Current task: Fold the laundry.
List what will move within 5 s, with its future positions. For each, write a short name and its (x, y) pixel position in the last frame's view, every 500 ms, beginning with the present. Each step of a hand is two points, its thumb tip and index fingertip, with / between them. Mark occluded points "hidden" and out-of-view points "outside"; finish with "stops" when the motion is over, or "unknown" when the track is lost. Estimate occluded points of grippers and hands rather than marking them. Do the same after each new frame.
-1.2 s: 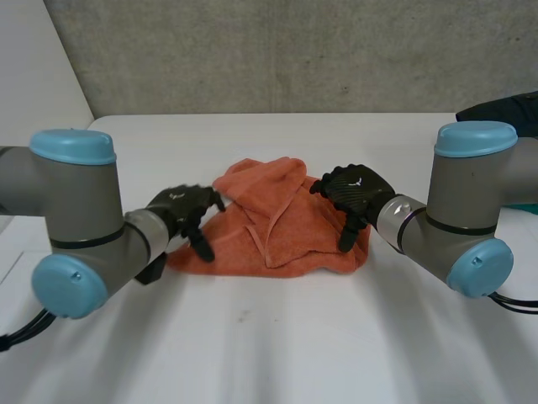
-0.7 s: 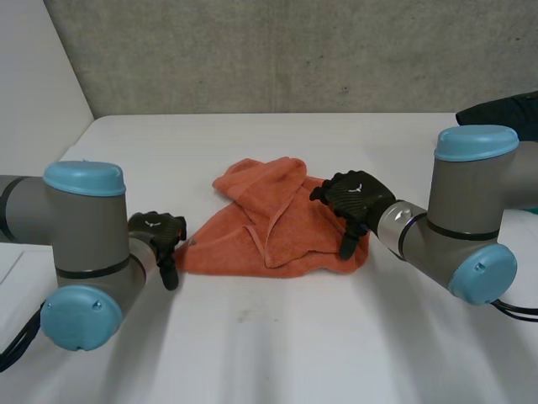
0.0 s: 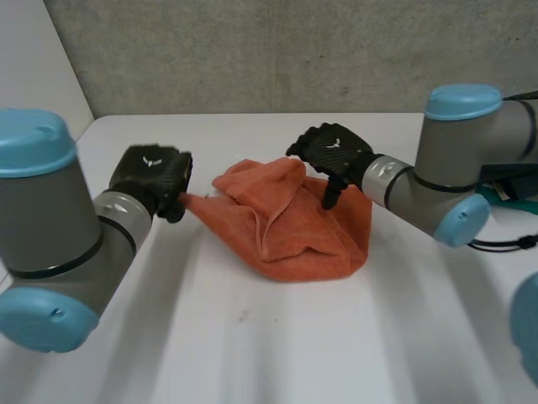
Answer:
orange towel: (288, 219) (279, 175) (281, 174) (286, 183) (290, 192) (287, 174) (284, 155) (282, 137) (282, 178) (282, 220) (282, 261)
left black-gloved robot hand: (177, 215)/(184, 196) (153, 136)/(159, 117) (132, 137)/(137, 120) (113, 159)/(116, 144) (93, 180)/(95, 168) (75, 147)/(74, 134) (57, 113)/(54, 99) (39, 80)/(33, 64) (47, 156)/(46, 141) (56, 233)/(60, 218) (65, 309)/(74, 295)
right black-gloved robot hand: (326, 207)/(288, 153) (332, 104)/(318, 76) (359, 136)/(343, 104) (390, 202)/(366, 158) (421, 268)/(390, 212) (457, 204)/(435, 157) (493, 140)/(480, 102) (530, 77)/(525, 47) (520, 150)/(508, 124) (509, 224)/(492, 200) (499, 298)/(476, 277)

